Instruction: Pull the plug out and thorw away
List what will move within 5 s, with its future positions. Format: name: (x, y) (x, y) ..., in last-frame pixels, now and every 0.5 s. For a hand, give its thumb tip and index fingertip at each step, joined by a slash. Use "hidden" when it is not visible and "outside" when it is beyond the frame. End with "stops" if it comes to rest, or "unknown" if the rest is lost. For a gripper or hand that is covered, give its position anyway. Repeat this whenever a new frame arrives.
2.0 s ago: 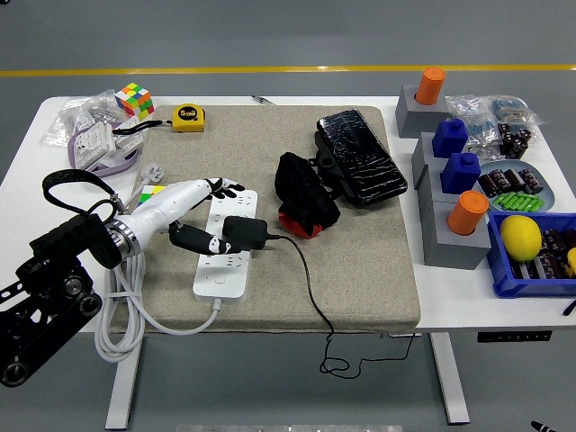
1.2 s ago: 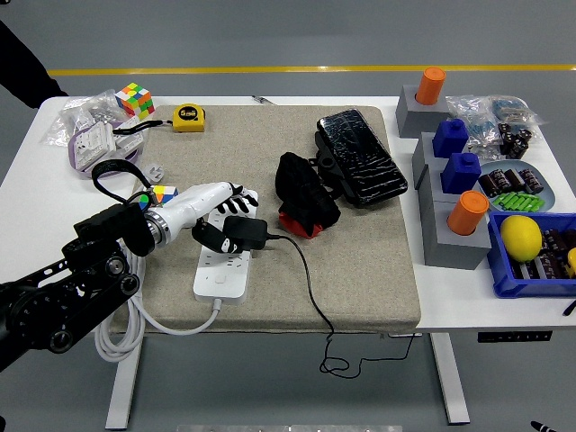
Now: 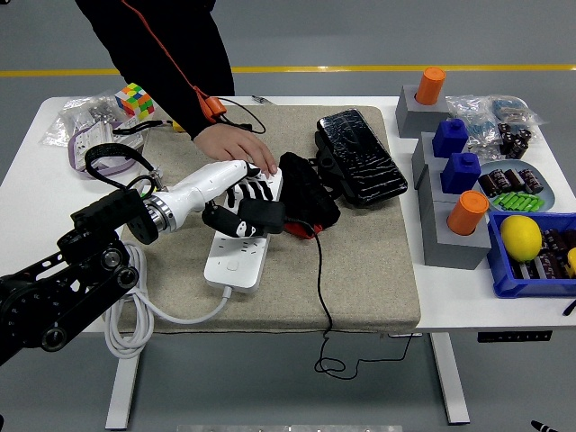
black power adapter plug: (262, 215) (272, 217) (310, 245) (314, 247) (312, 254) (320, 261) (319, 265) (317, 270) stops
white power strip: (244, 229) (234, 240) stops
left robot hand: (263, 232)/(271, 198) (272, 232)/(275, 200) (309, 260)/(312, 222) (315, 261)/(318, 223) (303, 248)/(307, 188) (291, 208)/(280, 124) (230, 273)/(239, 240) (215, 282)/(226, 268) (220, 281)/(230, 268) (221, 285)/(232, 264) (217, 293)/(228, 250)
human hand: (258, 149)/(275, 172) (240, 173)/(255, 193) (239, 166)/(246, 188) stops

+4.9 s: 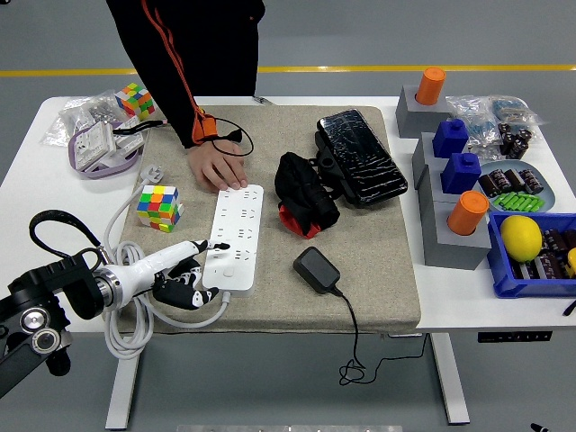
left robot hand: (217, 290)/(229, 247) (215, 305)/(227, 262) (215, 308)/(228, 268) (216, 309)/(230, 272) (215, 307)/(229, 271) (219, 257)/(231, 217) (207, 210)/(217, 170) (200, 191)/(188, 142) (188, 184)/(169, 125) (178, 177)/(163, 122) (173, 178)/(162, 122)
human hand: (241, 165)/(247, 185) (241, 165)/(247, 185) (241, 165)/(247, 185) (241, 165)/(247, 185) (241, 165)/(247, 185) (221, 130)/(221, 149) outside outside outside outside outside

